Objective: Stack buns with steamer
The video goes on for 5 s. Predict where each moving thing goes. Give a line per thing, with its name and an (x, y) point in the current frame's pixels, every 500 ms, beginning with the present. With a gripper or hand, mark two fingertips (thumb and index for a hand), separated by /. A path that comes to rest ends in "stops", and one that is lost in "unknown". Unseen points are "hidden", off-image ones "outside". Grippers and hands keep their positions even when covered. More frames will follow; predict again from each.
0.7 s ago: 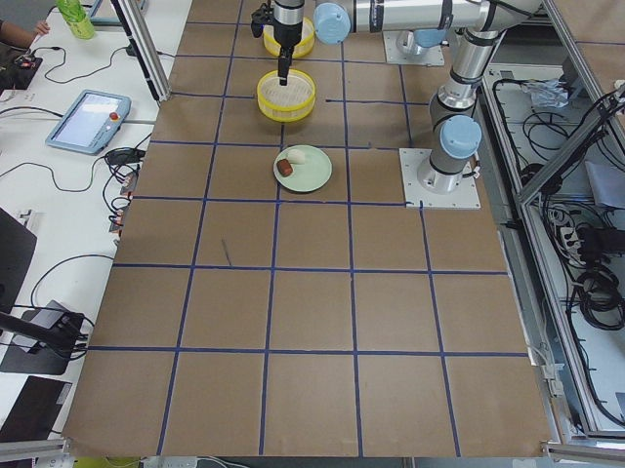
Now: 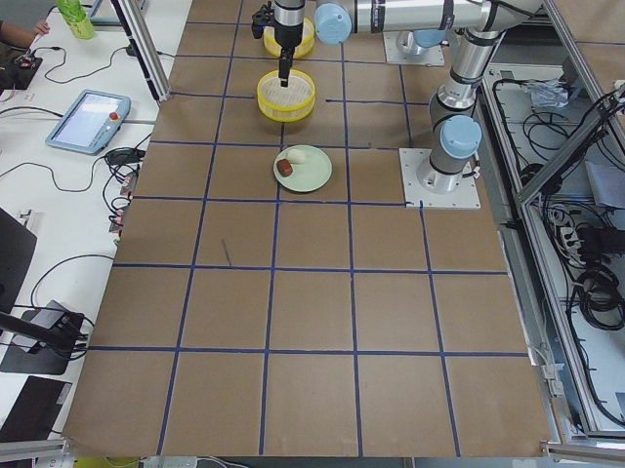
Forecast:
white bun: (296, 156) (296, 156) (296, 156) (296, 156) (296, 156) (295, 143) (292, 117) (289, 91) (289, 93) stops
yellow steamer tier: (289, 36) (289, 36) (289, 36) (289, 36) (289, 36) (289, 33) (288, 26) (287, 19) (284, 24) (280, 30) (279, 41)
right gripper: (284, 87)/(285, 79) (288, 110)/(287, 103) (291, 130)/(289, 123) (294, 143)/(292, 135) (297, 155)/(294, 147) (297, 147)/(295, 140) (295, 120)/(293, 113) (292, 93)/(291, 86) (287, 104)/(286, 97) (281, 117)/(281, 110) (281, 135)/(280, 127)

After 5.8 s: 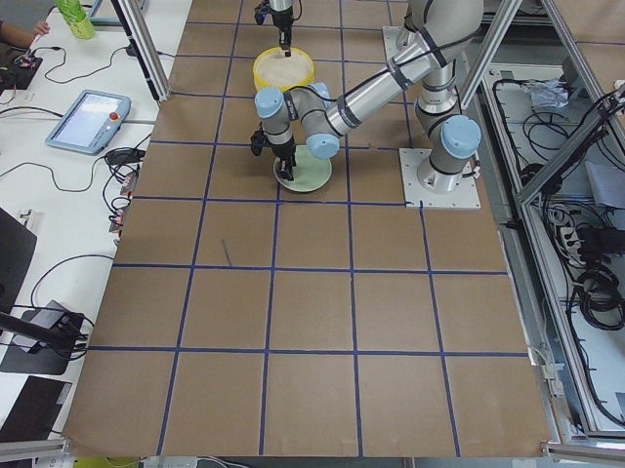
brown bun: (284, 168) (283, 160) (282, 153) (279, 126) (275, 92) (272, 66) (272, 71) (272, 76) stops
right gripper: (289, 175)/(286, 165) (288, 166)/(285, 157) (286, 157)/(284, 150) (284, 130)/(282, 123) (281, 96)/(279, 89) (278, 72)/(276, 65) (271, 87)/(271, 80) (265, 102)/(266, 94) (278, 99)/(279, 91) (297, 90)/(297, 82) (306, 82)/(305, 74)
human hand: (44, 33)/(50, 29) (44, 33)/(50, 29) (44, 33)/(50, 29) (44, 33)/(50, 29) (44, 33)/(50, 29) (41, 34)/(48, 31) (30, 39)/(38, 39) (18, 44)/(28, 47) outside outside outside

